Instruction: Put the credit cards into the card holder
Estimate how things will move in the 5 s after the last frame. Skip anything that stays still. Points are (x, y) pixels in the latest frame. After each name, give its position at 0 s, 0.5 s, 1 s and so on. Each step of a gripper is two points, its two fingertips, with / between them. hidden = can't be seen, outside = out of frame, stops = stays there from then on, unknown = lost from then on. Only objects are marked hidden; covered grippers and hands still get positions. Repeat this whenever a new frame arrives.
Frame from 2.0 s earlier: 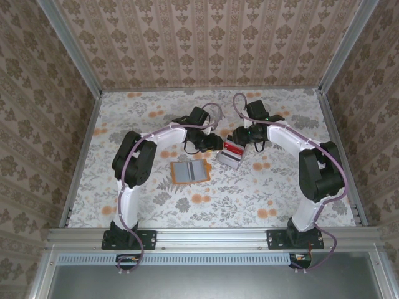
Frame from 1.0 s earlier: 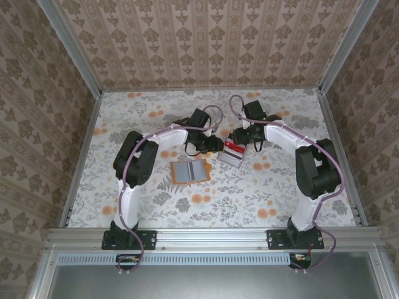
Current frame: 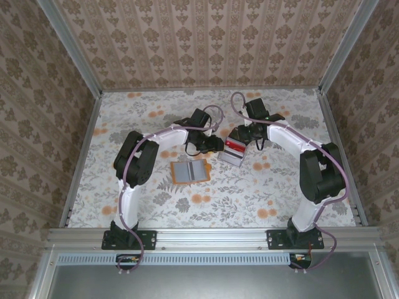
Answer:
black credit card: (237, 135) (237, 135) (238, 133) (240, 131) (234, 144) (220, 173) (211, 181) (199, 158) (204, 162) (209, 166) (206, 169)
robot's left gripper: (216, 152)/(222, 151) (216, 152)/(222, 151) (216, 152)/(222, 151) (216, 152)/(222, 151) (209, 150)/(217, 149) (177, 158)/(184, 155) (173, 170)/(179, 169) (180, 180)/(186, 179) (185, 181)/(191, 180) (177, 151)/(184, 148) (180, 148)/(187, 146)
robot's right gripper: (242, 135)/(247, 134) (244, 134)/(247, 133) (245, 134)/(246, 134) (244, 131)/(244, 131) (243, 133)/(243, 133) (220, 183)/(220, 183) (212, 180)/(212, 180) (202, 158)/(202, 158) (213, 143)/(213, 143) (213, 163)/(213, 163) (210, 168)/(210, 168)

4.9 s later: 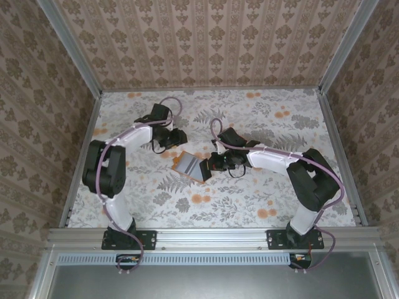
orange card holder: (192, 167) (196, 169) (196, 172) stops
robot's left gripper: (178, 145)/(185, 143) (181, 158)/(187, 156) (177, 166)/(183, 165) stops
robot's right gripper: (209, 167)/(209, 167) (214, 165)/(215, 165) (208, 164)/(208, 164) (204, 166)/(204, 166) (207, 169)/(207, 169) (206, 170)/(206, 170) (203, 171)/(204, 171) (203, 171)/(206, 171) (202, 172)/(205, 172) (207, 172)/(207, 172) (202, 171)/(211, 170)

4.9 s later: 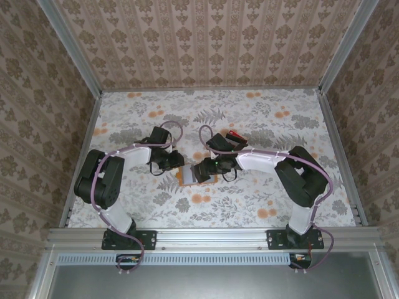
black credit card: (202, 173) (202, 173) (203, 173) (204, 173) (205, 173) (205, 173) (206, 172) (209, 170) stops
robot's right gripper: (203, 171)/(211, 170) (201, 177)/(212, 174) (208, 175)/(211, 174) (210, 176)/(216, 174) (209, 176)/(221, 173) (207, 177)/(219, 175) (214, 175)/(216, 175) (217, 175)/(217, 175) (214, 173)/(219, 173) (212, 172)/(220, 173) (211, 172)/(216, 172)

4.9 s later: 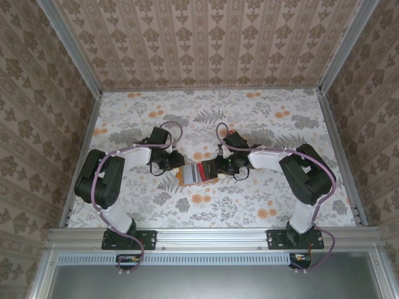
black credit card: (209, 169) (209, 169) (210, 169) (210, 169) (211, 169) (212, 170) (210, 170) (205, 170) (204, 169) (201, 161) (199, 155)
robot's left gripper: (180, 167)/(183, 166) (180, 167)/(183, 166) (180, 167)/(183, 166) (181, 167)/(184, 165) (181, 166)/(185, 165) (181, 167)/(185, 165) (181, 166)/(185, 165) (181, 167)/(186, 165) (175, 170)/(183, 168) (181, 164)/(189, 160) (191, 155)/(195, 150)
robot's right gripper: (210, 171)/(217, 173) (213, 171)/(215, 172) (214, 171)/(215, 171) (216, 170)/(216, 170) (215, 170)/(218, 171) (218, 171)/(218, 171) (216, 170)/(216, 170) (212, 173)/(212, 173) (210, 170)/(210, 170) (208, 161)/(208, 161) (206, 157)/(206, 157)

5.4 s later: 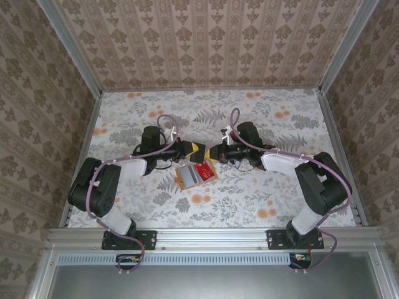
black credit card: (198, 153) (199, 150) (198, 150) (199, 152) (200, 161) (200, 169) (201, 170) (199, 172) (197, 173) stops
robot's left gripper: (197, 149)/(197, 149) (198, 146)/(198, 146) (197, 147)/(197, 147) (196, 146)/(196, 145) (175, 159)/(178, 155) (176, 184)/(179, 183) (177, 183)/(180, 182) stops
robot's right gripper: (205, 156)/(206, 156) (201, 154)/(205, 157) (202, 154)/(203, 155) (201, 152)/(201, 152) (206, 163)/(206, 163) (205, 172)/(205, 172) (205, 172)/(205, 172) (203, 174)/(203, 174) (198, 176)/(198, 176) (195, 178)/(201, 177) (199, 177)/(207, 176)

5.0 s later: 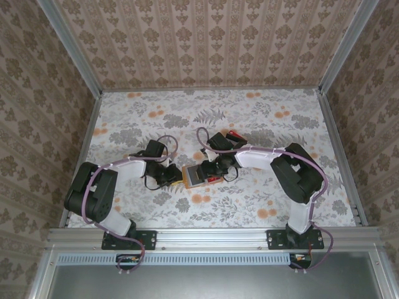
red credit card: (211, 172) (211, 172) (211, 171) (212, 171) (213, 171) (212, 168) (209, 160) (207, 152) (206, 148) (206, 149) (202, 152)
robot's left gripper: (180, 182)/(182, 181) (177, 173)/(183, 170) (186, 171)/(192, 170) (185, 175)/(191, 174) (184, 176)/(189, 174) (184, 175)/(189, 174) (180, 170)/(188, 167) (193, 161)/(198, 157) (197, 153)/(200, 149) (194, 152)/(197, 147) (199, 149)/(200, 148)
robot's right gripper: (199, 177)/(207, 176) (203, 169)/(211, 168) (214, 176)/(224, 175) (216, 175)/(221, 174) (219, 173)/(220, 173) (223, 173)/(223, 173) (217, 168)/(217, 168) (211, 155)/(211, 155) (212, 153)/(212, 153) (212, 153)/(212, 153) (209, 157)/(209, 157)

